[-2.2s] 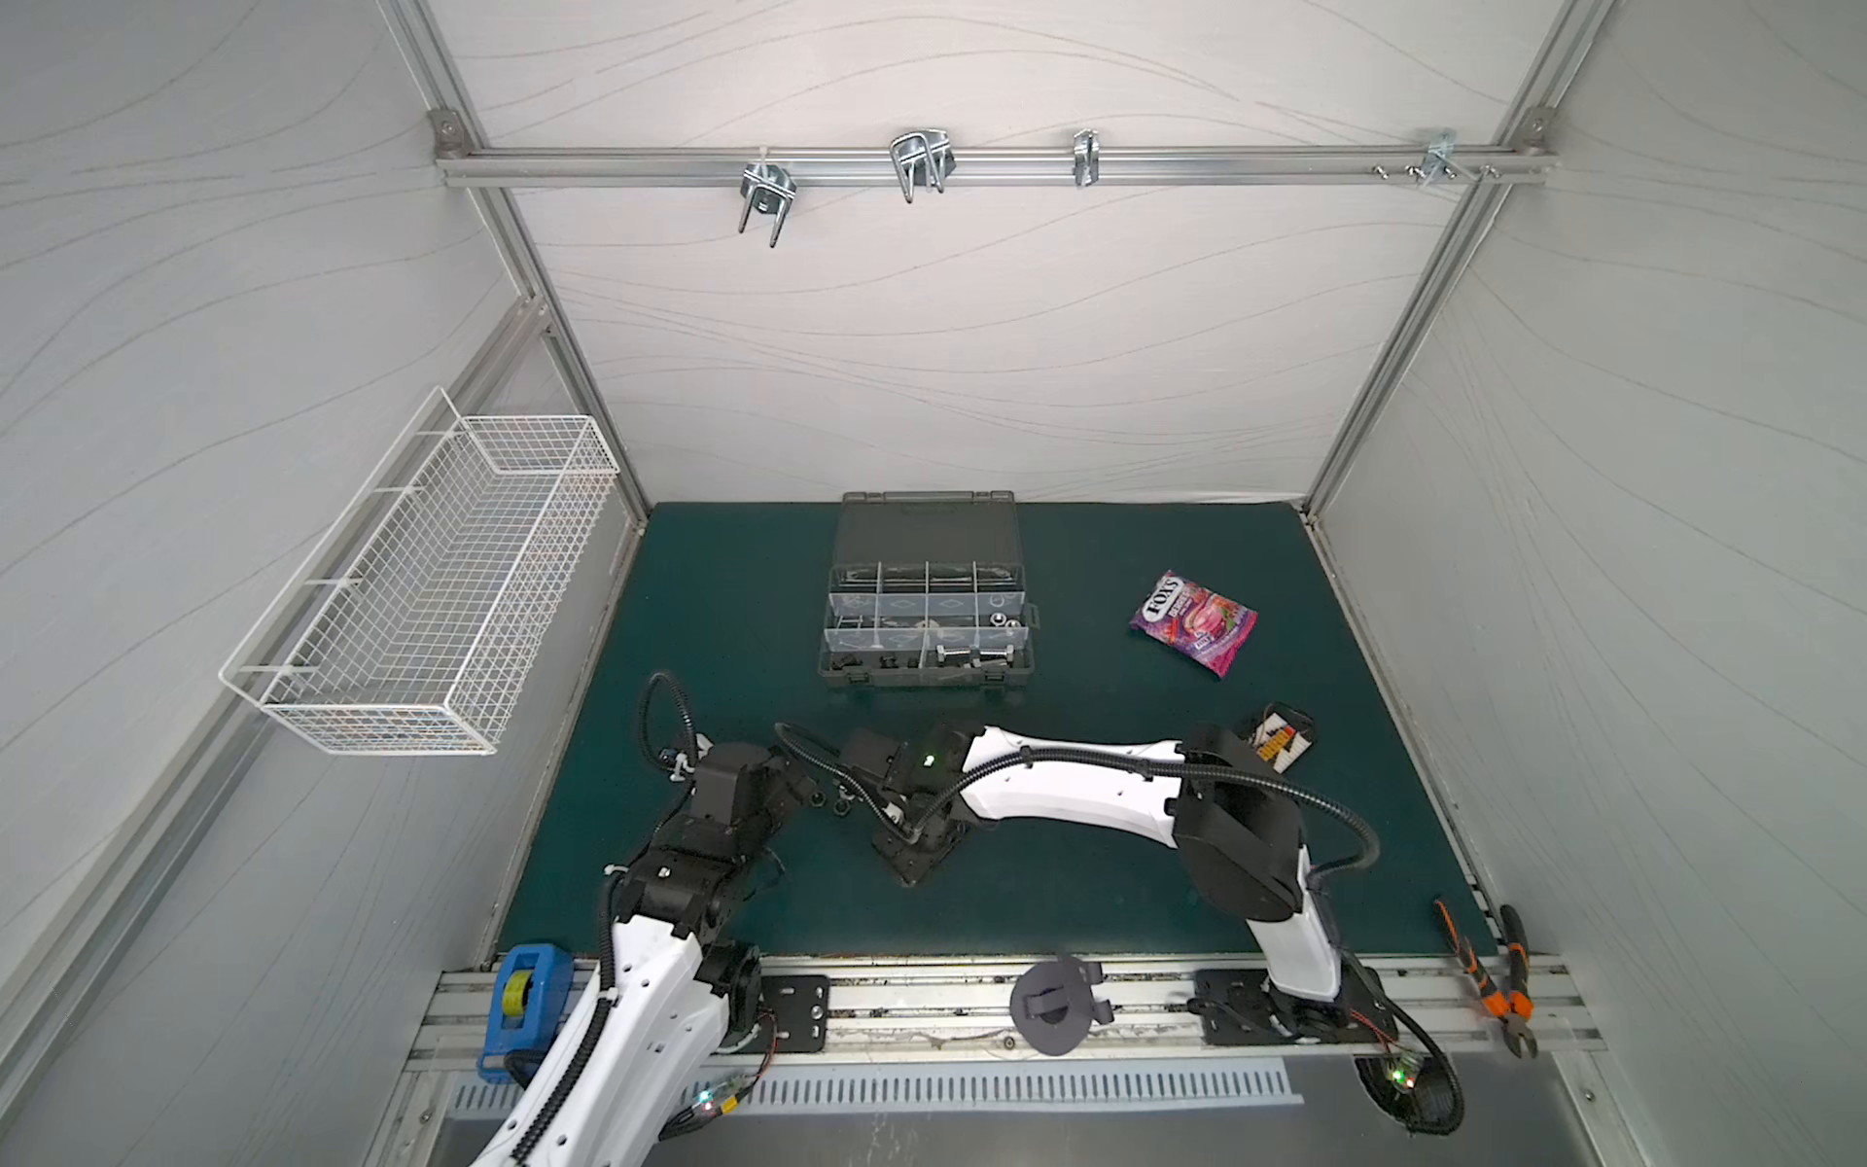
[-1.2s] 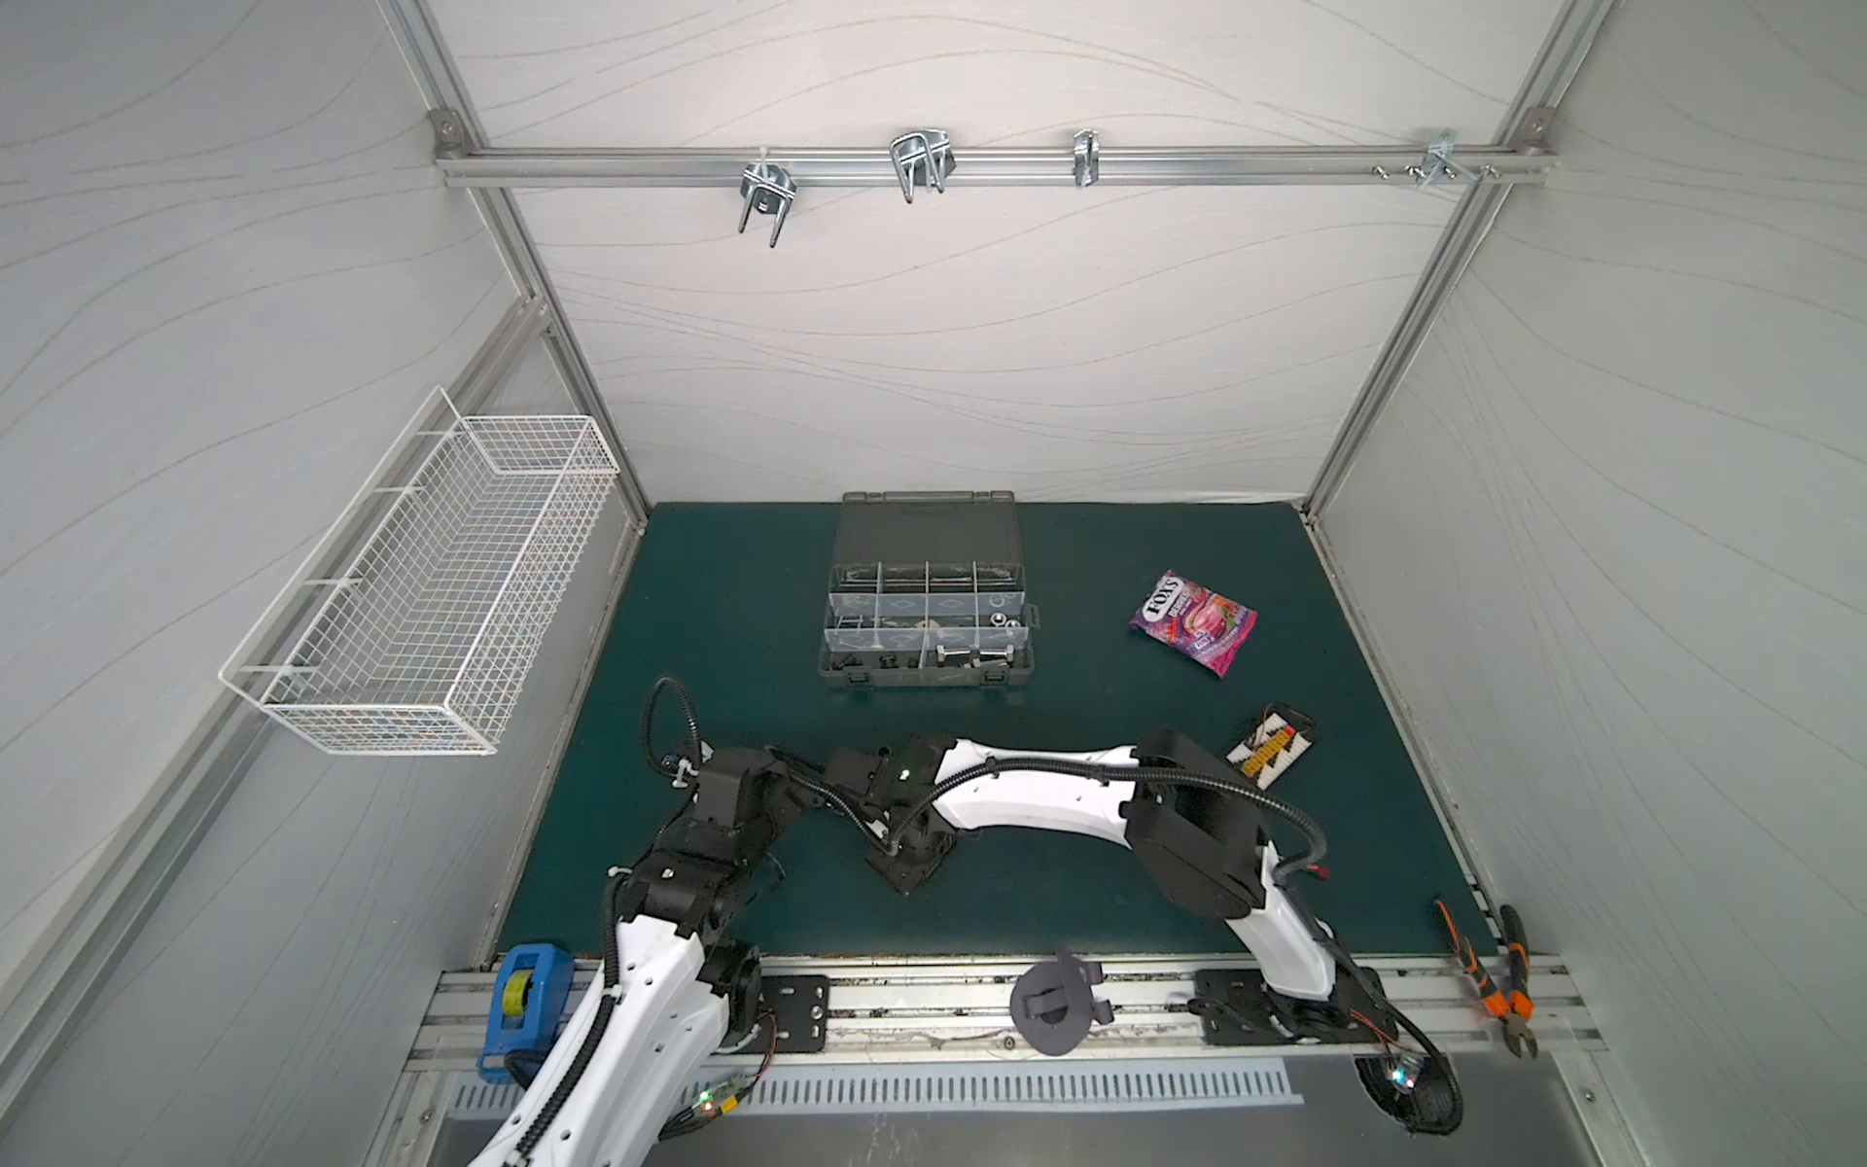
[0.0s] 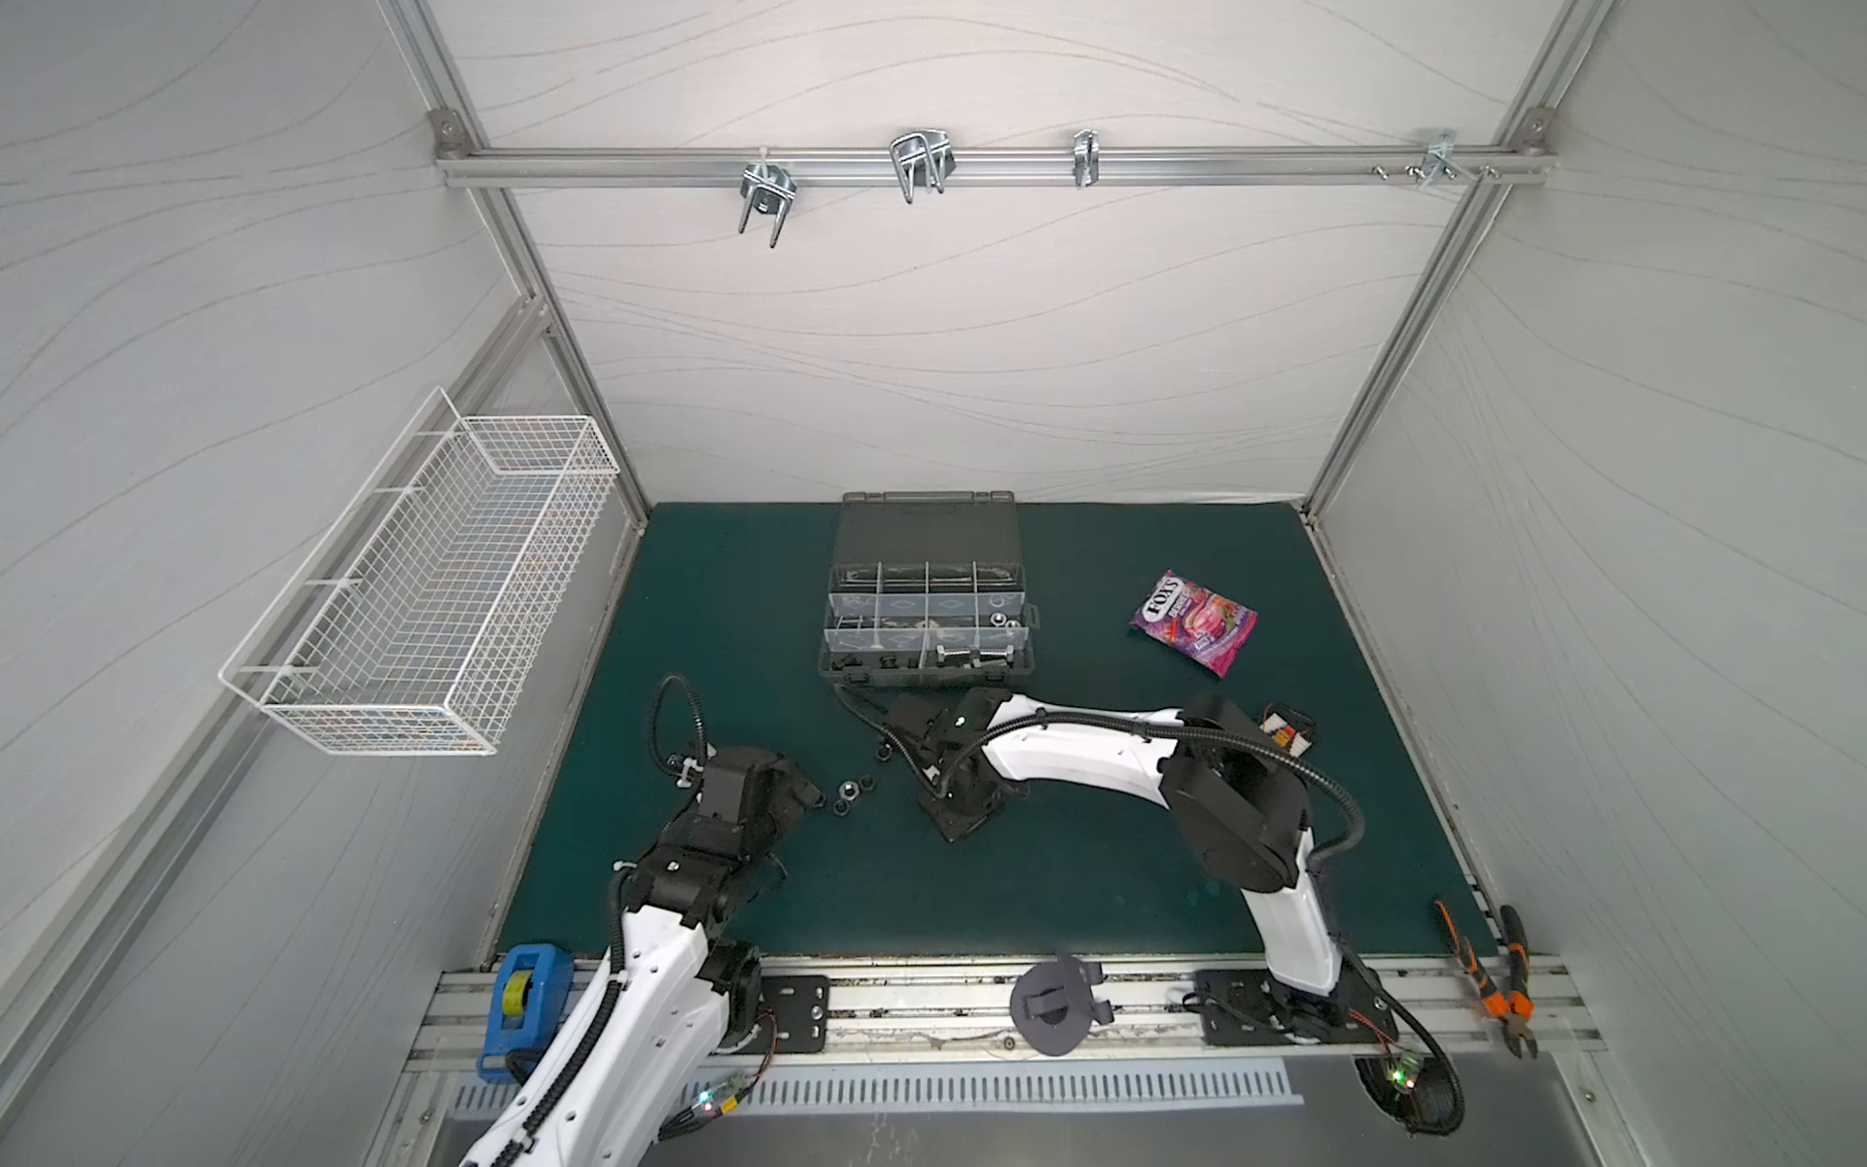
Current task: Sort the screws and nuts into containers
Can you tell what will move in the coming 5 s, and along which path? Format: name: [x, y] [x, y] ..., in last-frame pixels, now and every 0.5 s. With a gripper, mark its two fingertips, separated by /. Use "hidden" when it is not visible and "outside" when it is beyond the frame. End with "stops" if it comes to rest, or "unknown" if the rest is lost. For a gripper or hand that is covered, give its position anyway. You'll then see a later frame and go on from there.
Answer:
left gripper: [805, 779]/[820, 799] [808, 779]/[823, 799] [814, 776]/[828, 796] [818, 774]/[832, 796] [822, 771]/[836, 795] [828, 765]/[843, 791] [836, 764]/[856, 781] stops
right gripper: [942, 829]/[954, 837] [974, 770]/[986, 779] [995, 659]/[1006, 665] [997, 632]/[1008, 636] [996, 618]/[1007, 621] [992, 621]/[1006, 624] [1002, 621]/[1019, 628] [1049, 628]/[1060, 645] [1120, 661]/[1142, 669] [1136, 668]/[1160, 674] [1138, 668]/[1161, 674]

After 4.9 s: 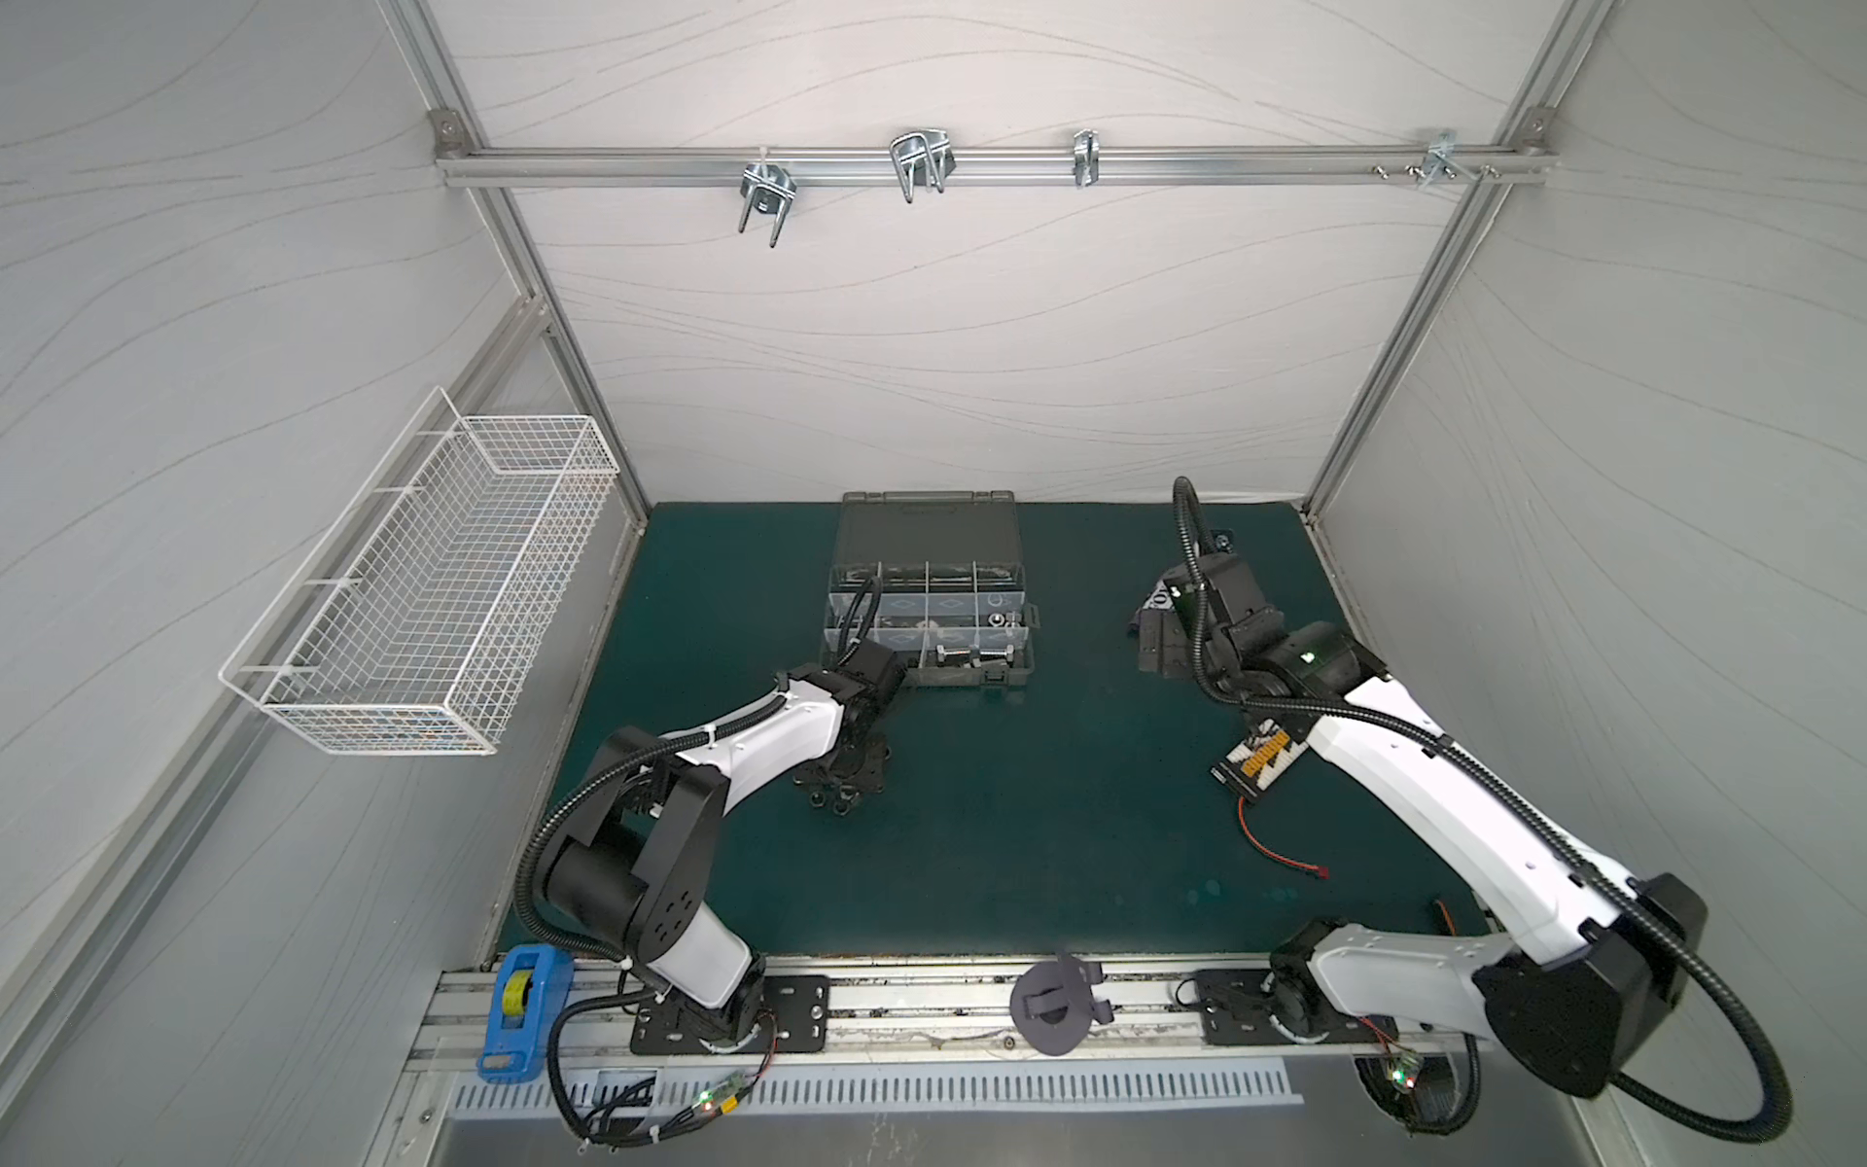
left gripper: [837, 794]/[869, 785] [837, 799]/[866, 794] [843, 802]/[866, 799] [845, 800]/[864, 797] [846, 797]/[861, 796] [843, 798]/[858, 798] [851, 784]/[866, 784] [911, 705]/[926, 703] [977, 631]/[992, 631] [990, 619]/[1005, 619] [997, 613]/[1014, 613]
right gripper: [1138, 668]/[1161, 674] [1138, 668]/[1161, 674] [1141, 671]/[1164, 677] [1141, 673]/[1164, 679] [1138, 676]/[1162, 682] [1138, 677]/[1161, 683] [1138, 679]/[1162, 685] [1141, 689]/[1164, 695] [1141, 693]/[1164, 699] stops

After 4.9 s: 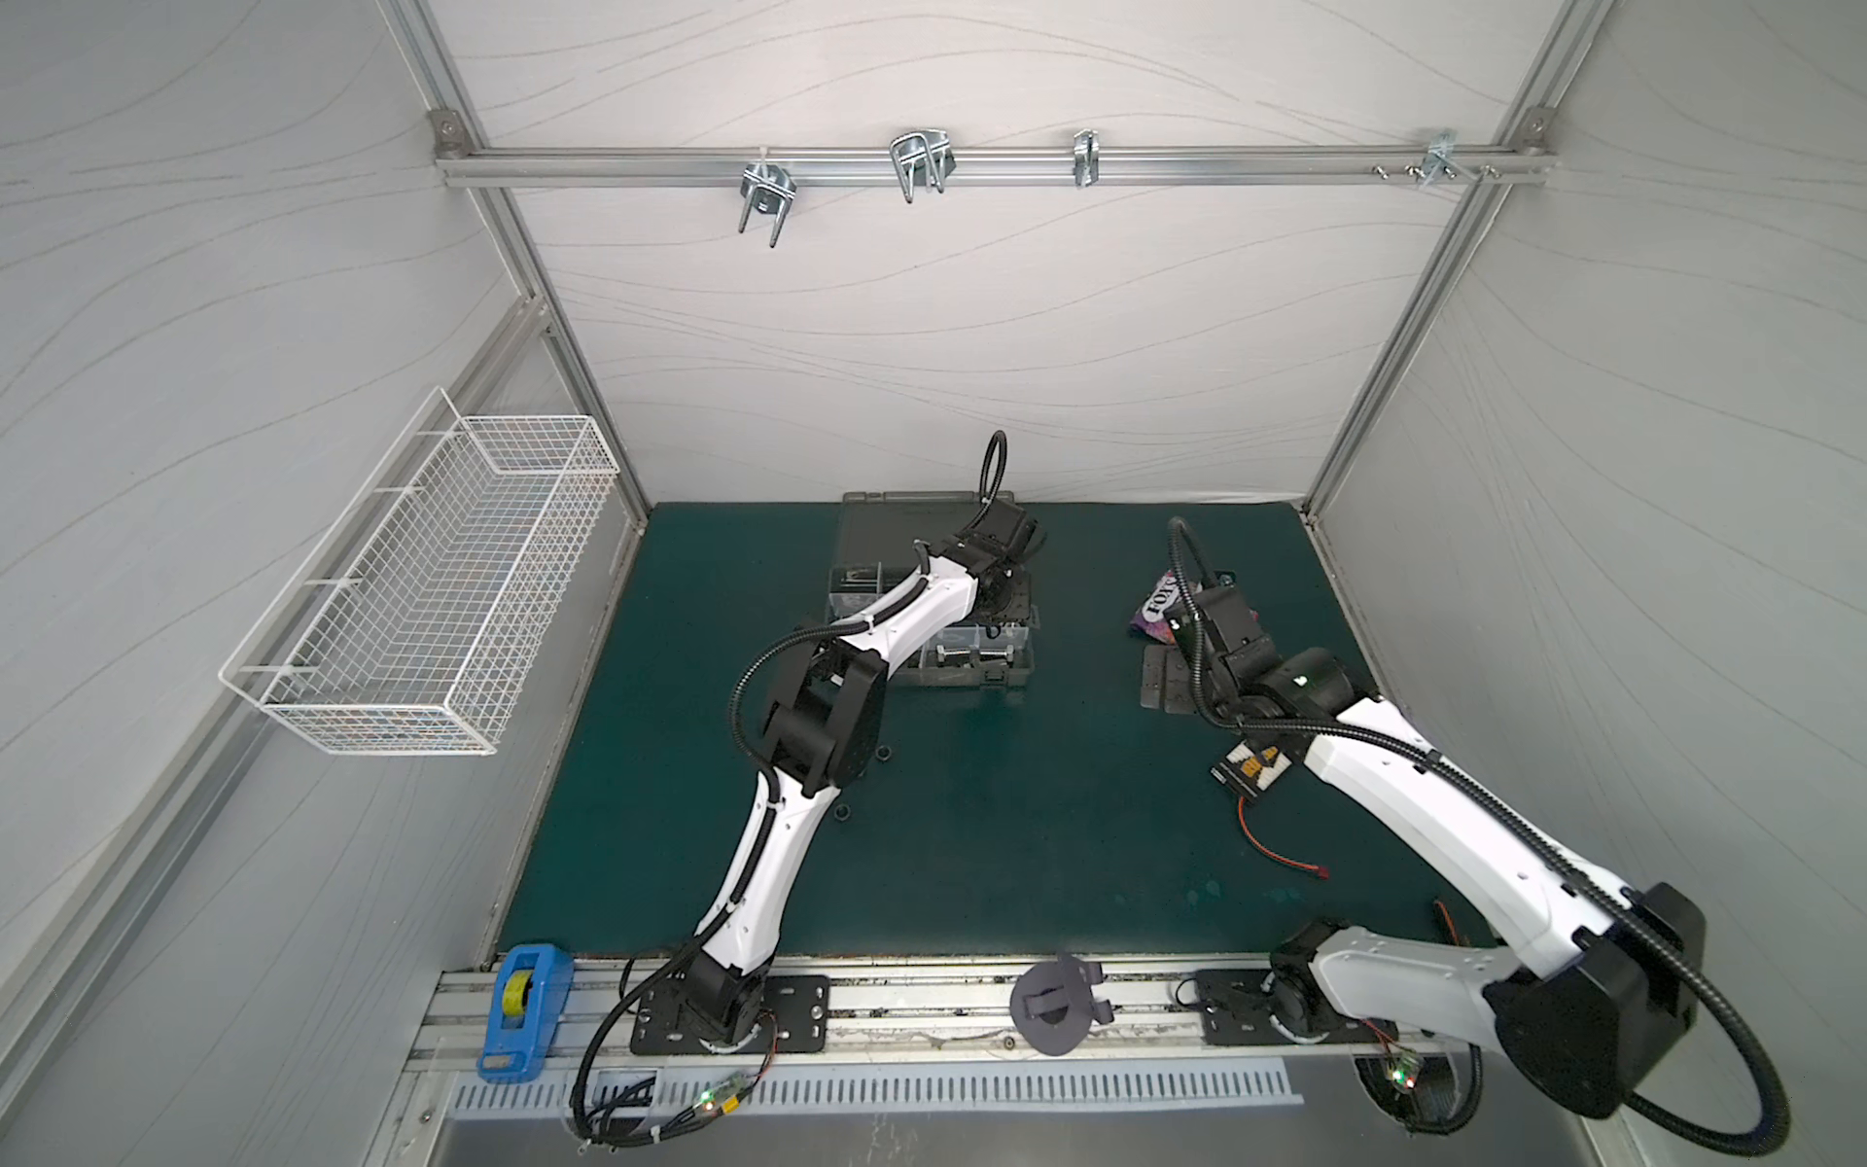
left gripper: [998, 613]/[1012, 613] [995, 613]/[1018, 613] [971, 595]/[998, 595] [899, 649]/[921, 658] [827, 703]/[843, 721] [783, 757]/[798, 777] [769, 783]/[784, 803] stops
right gripper: [1141, 706]/[1164, 712] [1138, 709]/[1161, 715] [1132, 709]/[1155, 715] [1067, 728]/[1086, 741] [1003, 748]/[1016, 766] [936, 763]/[951, 782] [897, 770]/[914, 786] [882, 768]/[900, 784] [870, 767]/[887, 782] stops

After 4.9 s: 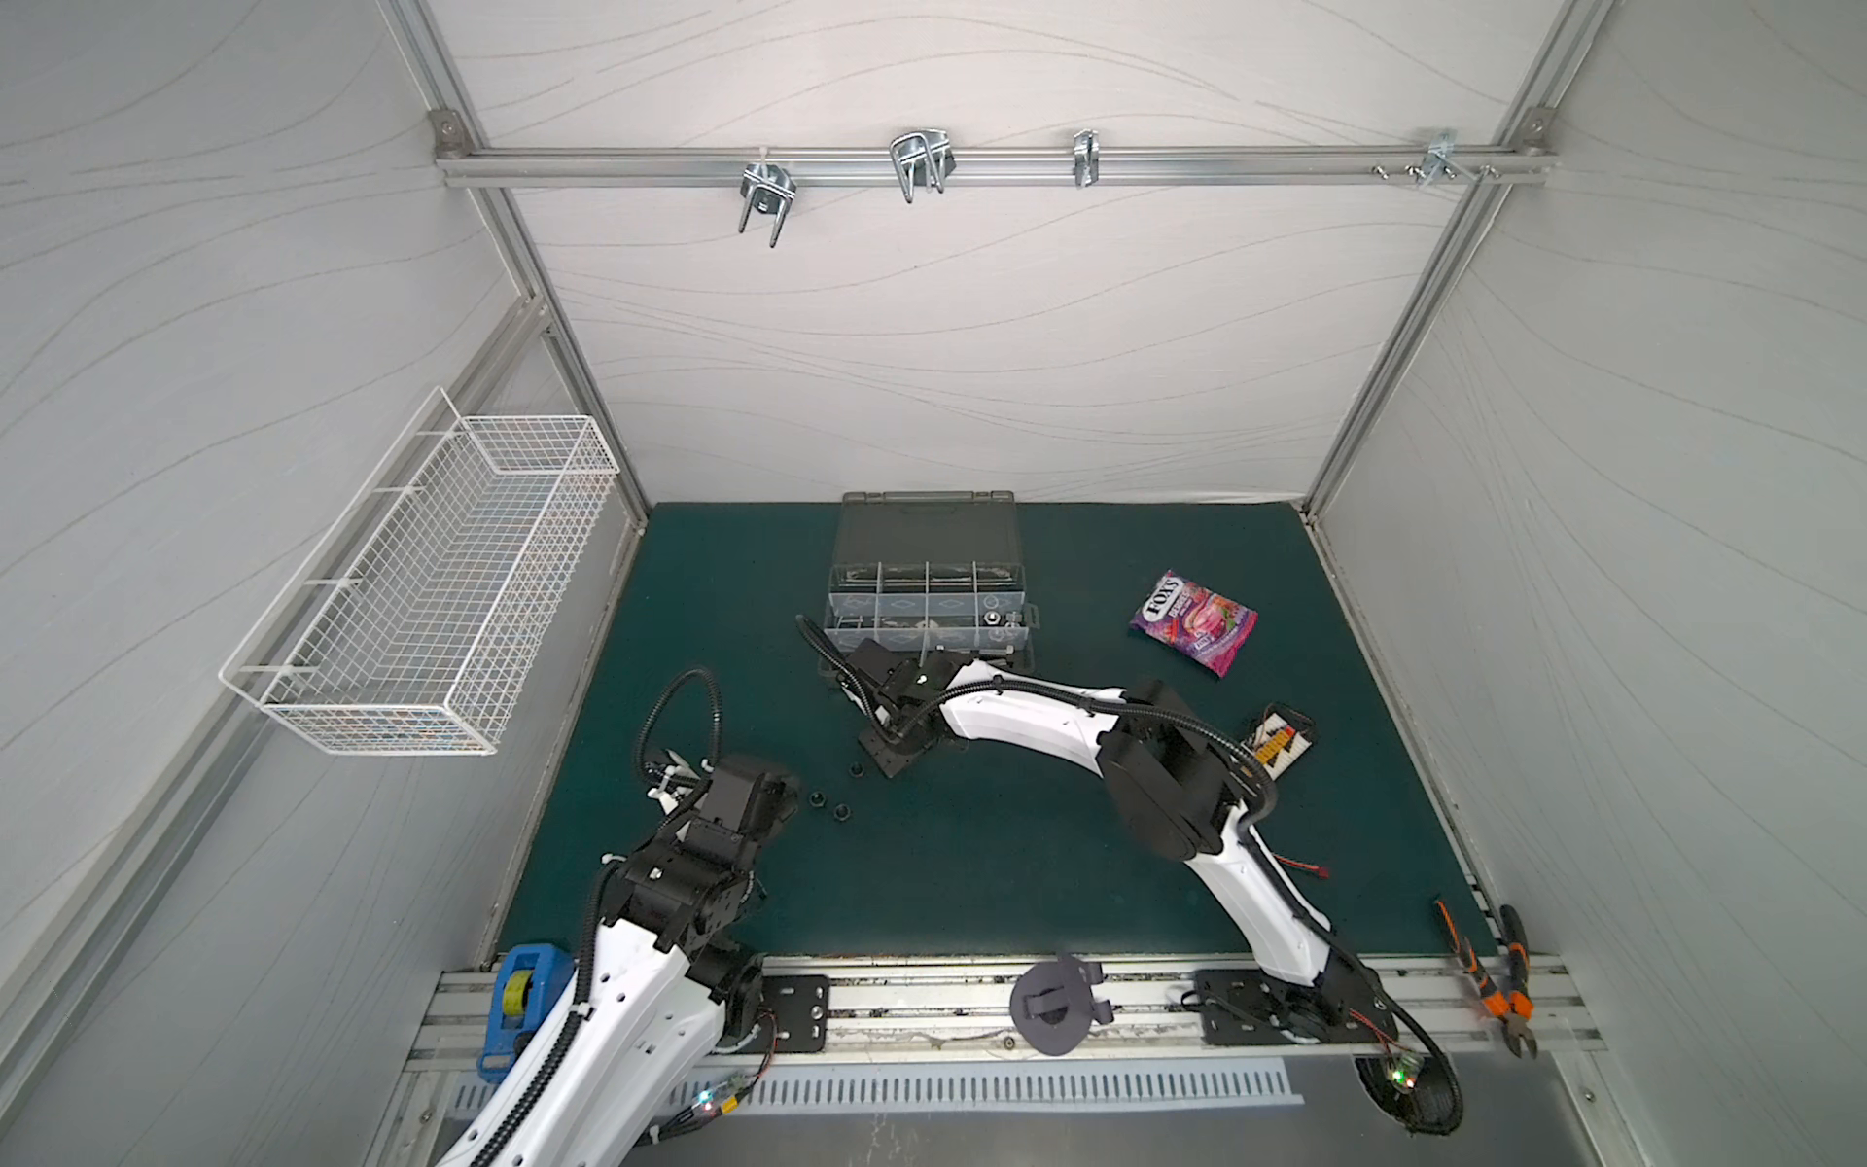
left gripper: [779, 782]/[793, 802] [782, 782]/[796, 802] [788, 782]/[802, 805] [793, 786]/[808, 809] [801, 788]/[818, 811] [813, 800]/[837, 799] [822, 806]/[851, 791] [817, 809]/[850, 795] [814, 811]/[845, 798] stops
right gripper: [875, 767]/[887, 779] [896, 706]/[907, 715] [942, 619]/[954, 624] [946, 619]/[958, 624] [944, 616]/[960, 624] [946, 602]/[958, 617] [970, 605]/[979, 626] [1003, 614]/[1012, 634] stops

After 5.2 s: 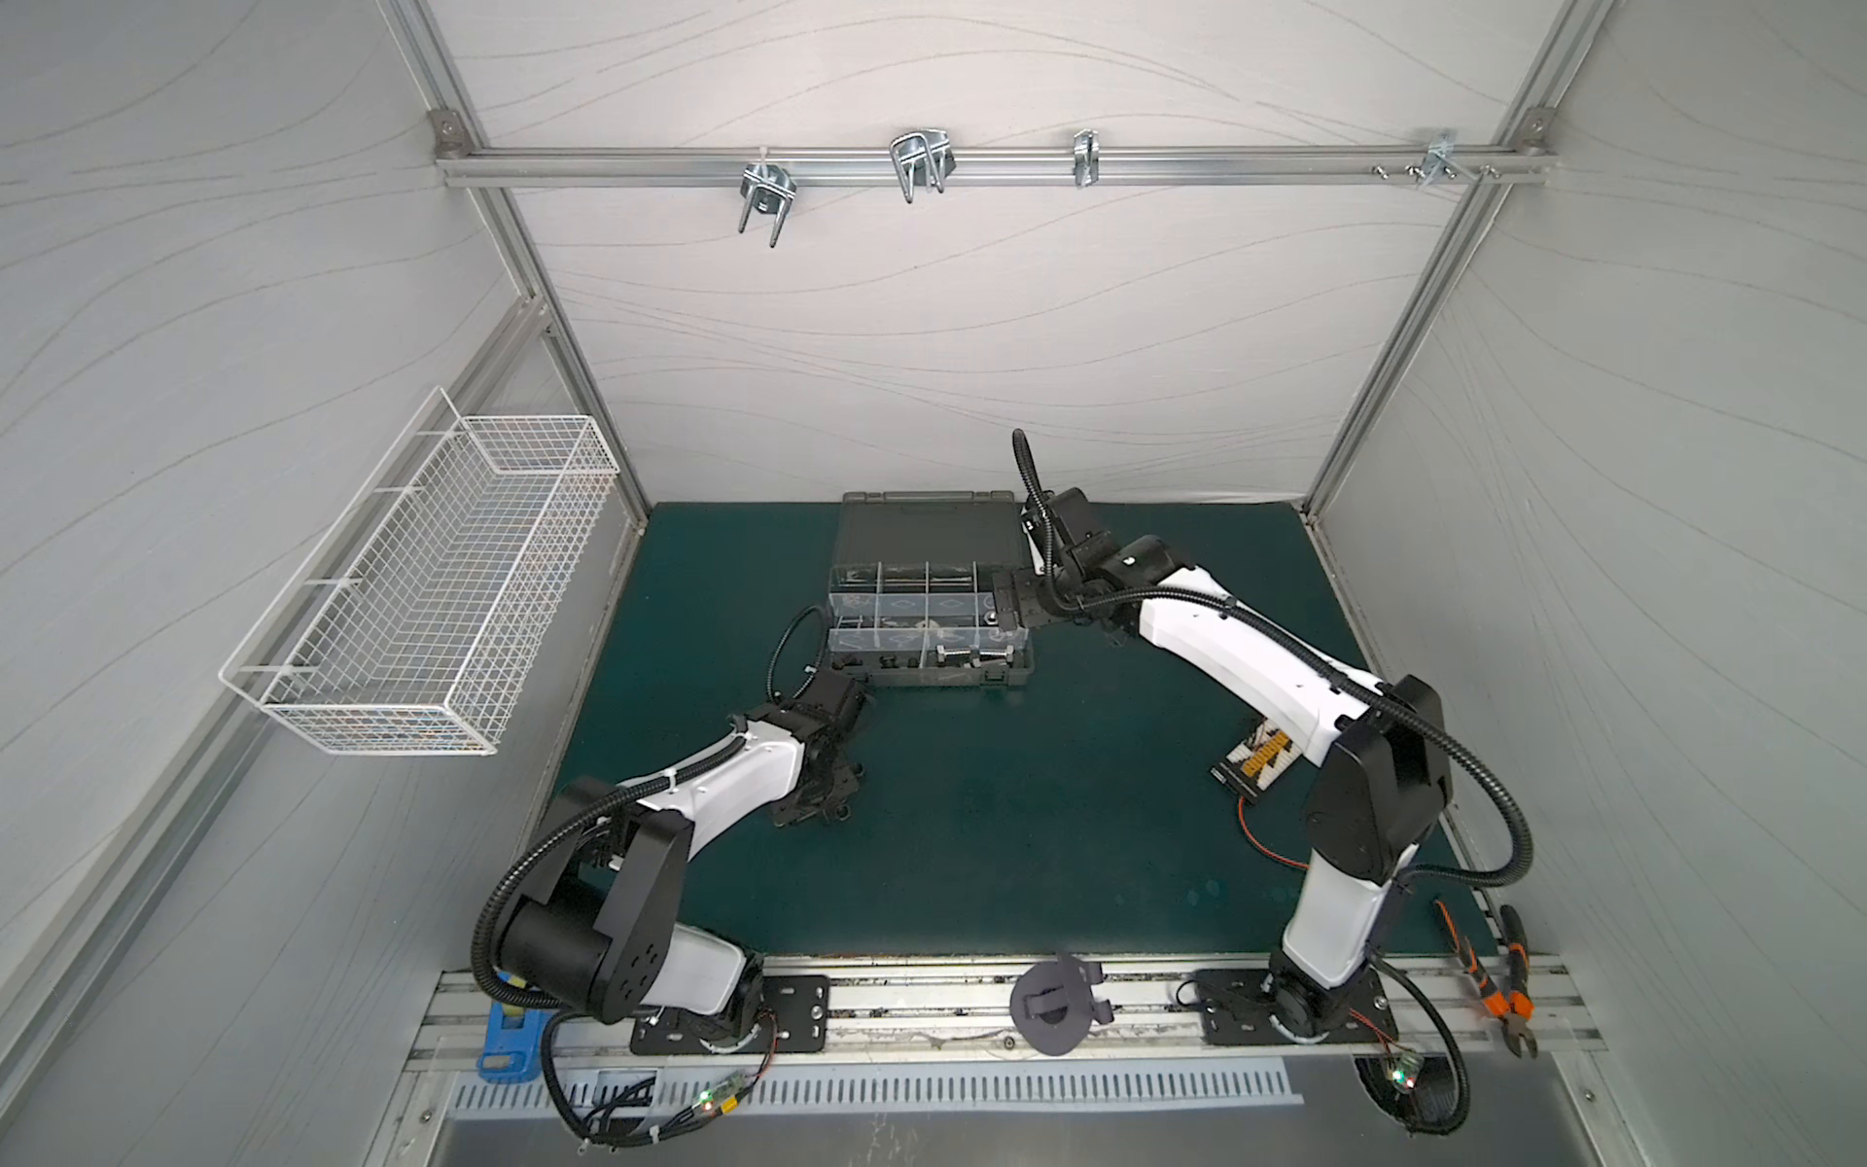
left gripper: [817, 808]/[831, 805] [823, 808]/[837, 802] [877, 680]/[892, 675] [930, 625]/[945, 619] [946, 609]/[961, 605] [930, 605]/[946, 613] [915, 600]/[932, 621] [853, 665]/[871, 691] [782, 761]/[799, 786] [766, 792]/[783, 816] [770, 794]/[787, 817]
right gripper: [1012, 607]/[1021, 627] [1021, 607]/[1030, 627] [1035, 656]/[1058, 659] [1050, 674]/[1074, 674] [1048, 679]/[1071, 679] [1030, 695]/[1053, 693] [1012, 710]/[1035, 708] [957, 735]/[976, 744] [882, 766]/[899, 785] [849, 777]/[866, 795] [841, 778]/[858, 796]

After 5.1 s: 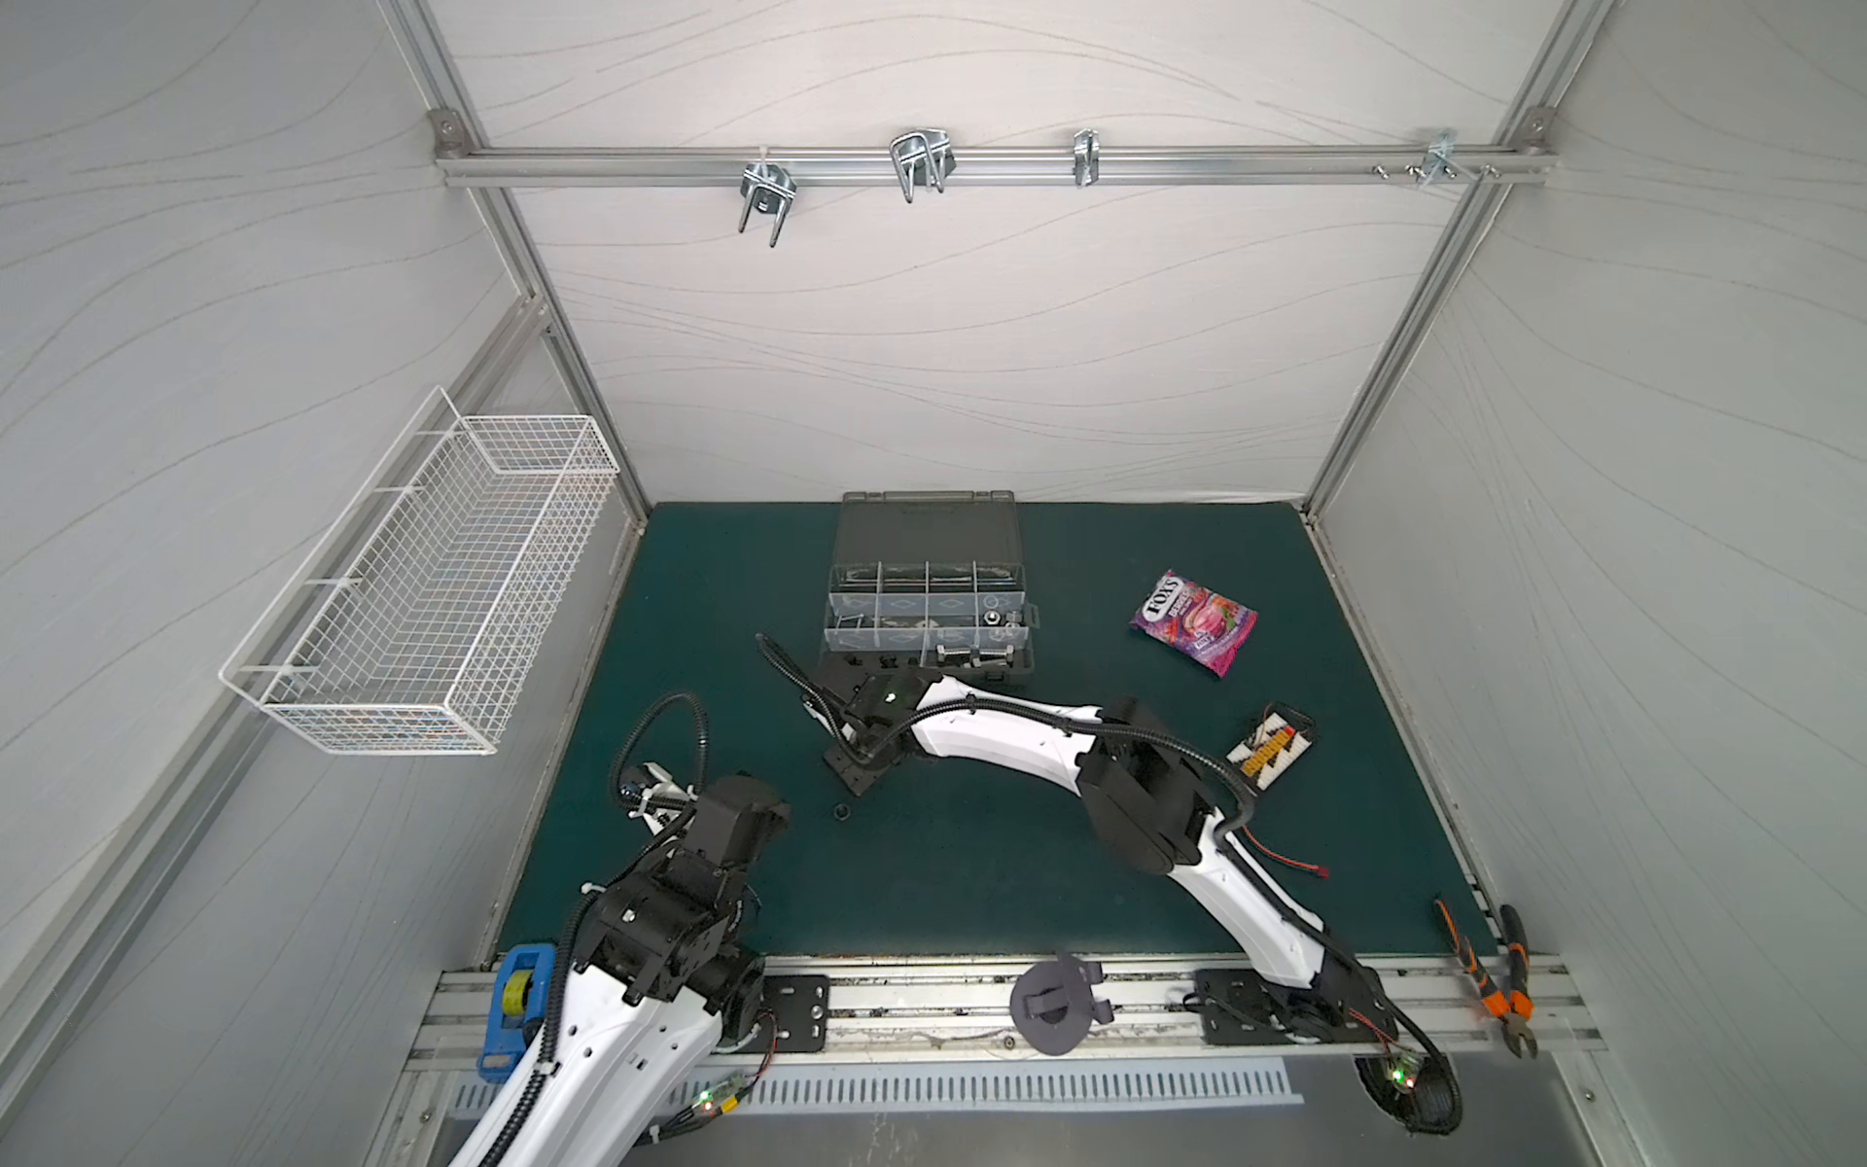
left gripper: [770, 794]/[788, 817] [773, 792]/[791, 815] [776, 791]/[793, 814] [776, 790]/[794, 814] [779, 787]/[797, 811] [785, 782]/[802, 805] [789, 779]/[806, 802] [797, 781]/[815, 804] [806, 782]/[823, 805] [819, 777]/[837, 802] [834, 770]/[852, 799]
right gripper: [840, 779]/[858, 796] [842, 787]/[856, 801] [844, 794]/[856, 806] [862, 799]/[874, 811] [924, 750]/[935, 762] [950, 630]/[962, 639] [939, 627]/[951, 636] [939, 624]/[951, 633] [939, 621]/[952, 630] [944, 610]/[959, 624] [957, 604]/[966, 624]

